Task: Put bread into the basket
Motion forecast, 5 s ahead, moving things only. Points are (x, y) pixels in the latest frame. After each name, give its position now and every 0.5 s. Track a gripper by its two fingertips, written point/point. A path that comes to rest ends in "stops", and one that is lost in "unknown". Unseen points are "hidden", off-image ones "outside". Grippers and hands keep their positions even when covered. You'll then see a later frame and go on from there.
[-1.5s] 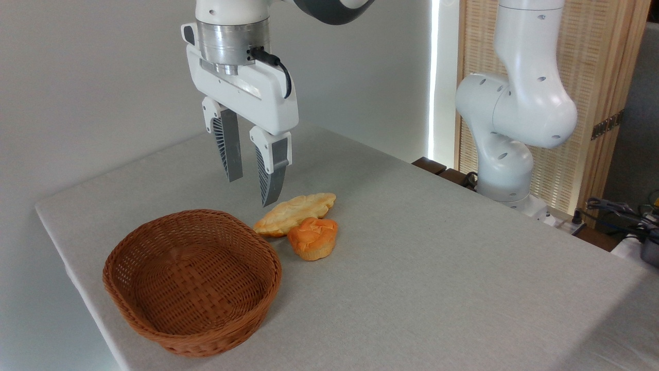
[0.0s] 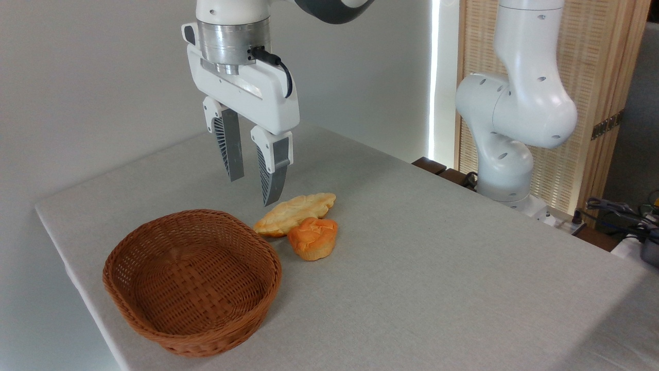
round orange bread bun: (313, 238) (313, 238) (313, 238) (313, 238) (314, 239) (317, 239) (317, 239) (317, 239) (307, 229) (291, 211) (263, 214)
robot gripper: (237, 178)/(271, 204) (244, 179)/(277, 205) (251, 180)/(284, 205) (271, 201)/(297, 224) (296, 221)/(316, 241) (305, 230)/(325, 250) (306, 232)/(324, 250) (310, 236)/(323, 248) (301, 226)/(312, 236) (285, 206)/(294, 216) (258, 207)/(266, 217)

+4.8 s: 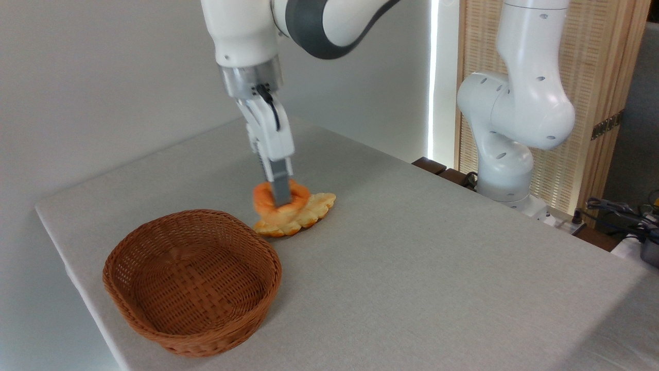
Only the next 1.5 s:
round orange bread bun: (281, 201) (237, 234) (212, 258) (208, 265)
robot gripper: (275, 195)/(283, 204) (233, 226)/(240, 237) (212, 236)/(224, 259) (207, 211)/(226, 240)

